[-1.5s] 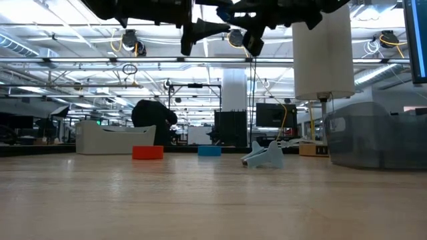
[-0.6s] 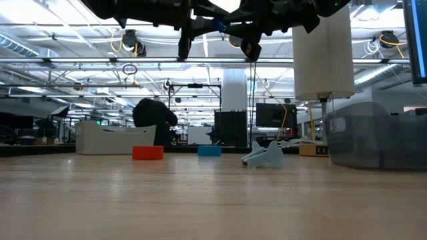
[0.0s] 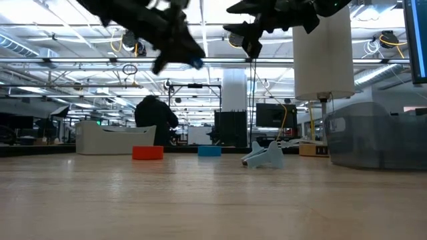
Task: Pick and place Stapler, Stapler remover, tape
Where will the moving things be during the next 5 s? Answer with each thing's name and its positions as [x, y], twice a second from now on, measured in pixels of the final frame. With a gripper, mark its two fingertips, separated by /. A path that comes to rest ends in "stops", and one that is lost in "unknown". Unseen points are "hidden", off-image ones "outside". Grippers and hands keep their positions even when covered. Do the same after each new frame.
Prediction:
small dark blue staple remover: [196, 62] [168, 92] [139, 122] hidden hidden hidden hidden hidden hidden hidden hidden
dark blue tape roll: hidden hidden hidden hidden hidden hidden hidden hidden hidden [276, 152] [261, 110]
robot's left gripper: [207, 60]/[209, 55] [153, 95]/[156, 95] [141, 123]/[145, 123] [142, 130]/[147, 129] [164, 92]/[167, 88] [179, 73]/[180, 69] [176, 79]/[177, 74] [195, 52]/[196, 46] [194, 56]/[197, 47] stops
robot's right gripper: [226, 13]/[224, 28] [225, 13]/[223, 30] [218, 20]/[219, 36] [216, 23]/[218, 39] [217, 24]/[218, 38] [229, 49]/[230, 61] [239, 74]/[241, 81] [265, 122]/[266, 122] [261, 138]/[262, 137] [272, 157]/[273, 155] [266, 132]/[267, 133]

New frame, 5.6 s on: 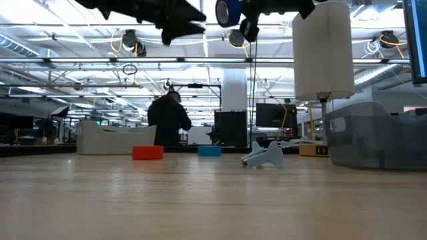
dark blue tape roll: [228, 12] [218, 11] [210, 10] [163, 27] [125, 41] hidden hidden hidden hidden hidden hidden
robot's left gripper: [205, 32]/[207, 21] [205, 23]/[209, 16] [207, 18]/[210, 9] [197, 36]/[198, 34] [89, 67]/[91, 64] outside outside outside outside outside/[23, 34] [128, 65]/[136, 53]
robot's right gripper: outside/[225, 2] outside outside outside/[208, 14] [213, 6]/[211, 23] [213, 7]/[211, 24] [214, 14]/[213, 30] [214, 14]/[213, 30] [214, 15]/[212, 30] [209, 39]/[210, 49] [207, 32]/[208, 42]

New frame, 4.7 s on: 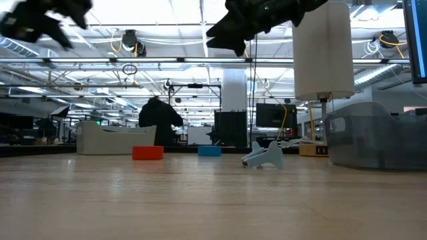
red tape roll: [147, 153] [147, 153] [147, 153] [147, 153] [147, 153] [139, 134] [119, 87] [76, 14] hidden hidden hidden
robot's left gripper: [70, 48]/[85, 32] [144, 85]/[151, 76] [176, 101]/[182, 97] [149, 127]/[153, 127] [141, 144]/[147, 144] [137, 157]/[140, 158] [118, 112]/[119, 112] [50, 22]/[51, 19] outside outside outside
robot's right gripper: [207, 34]/[207, 44] [209, 30]/[210, 41] [216, 25]/[216, 37] [222, 33]/[223, 45] [221, 33]/[222, 44] [222, 33]/[222, 44] [222, 33]/[222, 44] [222, 33]/[221, 42] [220, 32]/[219, 41] [218, 28]/[217, 37] [218, 28]/[217, 37]

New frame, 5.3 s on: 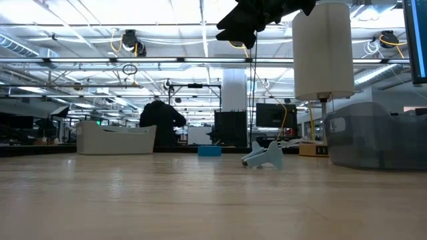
robot's left gripper: outside outside outside outside [79, 84]/[86, 81] [167, 78]/[170, 75] [197, 104]/[200, 102] [212, 128]/[216, 127] [210, 139]/[213, 138] [205, 140]/[213, 137] [202, 141]/[212, 138]
robot's right gripper: [218, 27]/[217, 38] [217, 28]/[217, 38] [215, 24]/[215, 34] [215, 24]/[215, 34] [215, 24]/[215, 34] [215, 23]/[216, 35] [217, 37]/[220, 46] [222, 47]/[227, 56] stops

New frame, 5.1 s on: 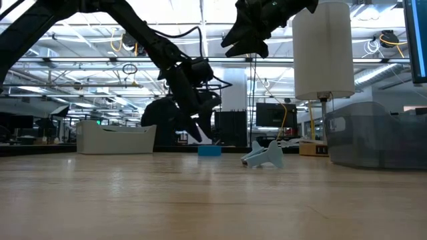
light blue tape roll: [209, 151] [209, 151] [204, 149] [152, 86] [95, 32] [0, 12] hidden hidden hidden hidden hidden
robot's left gripper: [202, 141]/[211, 138] [195, 155]/[205, 152] [195, 156]/[198, 156] [161, 102]/[163, 101] [82, 40]/[85, 39] outside outside outside outside outside outside

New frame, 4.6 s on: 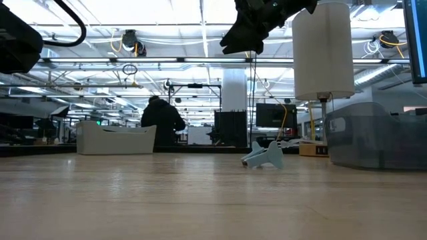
translucent grey bin: [386, 137] [386, 137] [386, 137] [386, 137] [386, 137] [386, 137] [386, 137] [386, 137] [386, 137] [394, 136] [403, 135]
robot's left gripper: outside outside [28, 92]/[54, 82] [104, 85]/[122, 76] [142, 51]/[155, 40] [142, 41]/[151, 30] [143, 36]/[150, 25] [143, 36]/[150, 25] [143, 36]/[150, 25] [143, 36]/[149, 24] [144, 34]/[148, 21]
robot's right gripper: [221, 45]/[224, 52] [221, 45]/[224, 52] [274, 55]/[272, 65] [385, 24]/[373, 47] outside outside outside outside outside outside outside

